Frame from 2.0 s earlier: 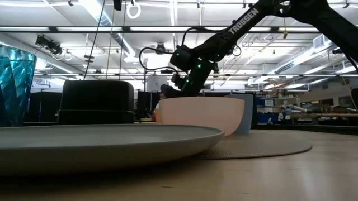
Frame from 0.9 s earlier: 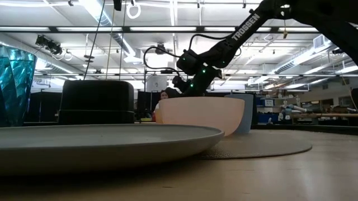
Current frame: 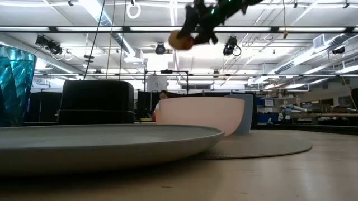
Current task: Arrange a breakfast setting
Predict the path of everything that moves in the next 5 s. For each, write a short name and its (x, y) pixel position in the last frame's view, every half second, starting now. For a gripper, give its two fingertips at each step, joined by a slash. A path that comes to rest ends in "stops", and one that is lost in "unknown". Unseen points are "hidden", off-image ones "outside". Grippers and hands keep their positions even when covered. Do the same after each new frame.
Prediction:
red and yellow apple: (181, 40) hidden hidden hidden hidden hidden (159, 1) (150, 47) (140, 89) (145, 112) (143, 113)
robot's left gripper: outside outside outside outside outside outside outside (153, 31)/(154, 30) (147, 68)/(147, 68) (152, 92)/(152, 92) (151, 94)/(152, 93)
robot's right gripper: (178, 36)/(187, 44) outside outside outside outside outside outside outside outside outside outside

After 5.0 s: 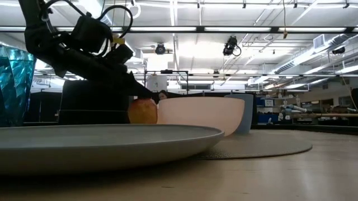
robot's left gripper: (151, 94)/(152, 93) (151, 89)/(153, 87) (145, 80)/(147, 76) (144, 70)/(146, 59) (125, 43)/(128, 33) (108, 52)/(110, 45) (104, 67)/(106, 63) (95, 69)/(97, 65) (98, 68)/(99, 66) (97, 77)/(98, 76) (100, 79)/(101, 77)

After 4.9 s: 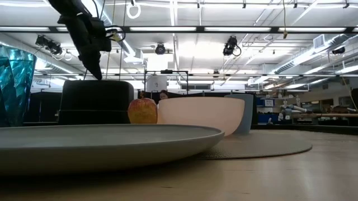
bagel half: hidden hidden hidden (100, 80) (102, 68) (114, 46) (122, 49) (123, 71) (125, 92) (124, 110) (122, 129)
robot's left gripper: (100, 78)/(101, 77) (100, 83)/(100, 82) (98, 83)/(98, 82) (97, 76)/(97, 76) (98, 57)/(98, 56) (106, 34)/(105, 34) (117, 19)/(116, 18) (118, 27)/(116, 27) (109, 57)/(105, 57) (99, 90)/(89, 92) (91, 82)/(76, 84)

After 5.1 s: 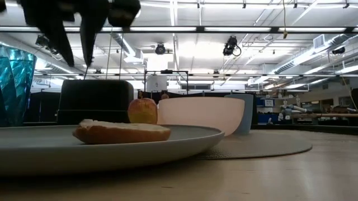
robot's left gripper: (89, 65)/(74, 66) outside outside outside outside outside outside outside outside outside outside

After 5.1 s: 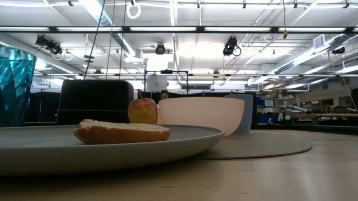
Cheerios cereal box: hidden hidden hidden hidden (262, 0) (271, 0) (272, 20) (255, 39) (249, 35) (244, 35) (240, 37)
robot's right gripper: outside outside outside outside outside outside outside/(289, 3) (279, 3)/(270, 16) outside/(266, 7) outside/(264, 2) outside/(255, 5)

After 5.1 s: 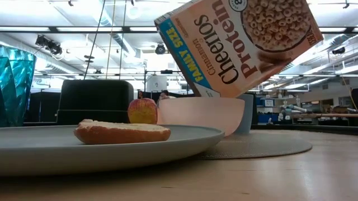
Cheerios cereal box: (239, 37) (240, 36) (240, 34) (243, 32) (246, 31) (242, 32) (250, 31) (246, 35) (248, 36) (258, 33) (268, 30)
robot's right gripper: outside/(254, 4) outside/(252, 2) outside/(254, 1) outside outside outside/(256, 0) outside outside/(263, 4) (264, 1)/(255, 12) outside outside/(285, 9)

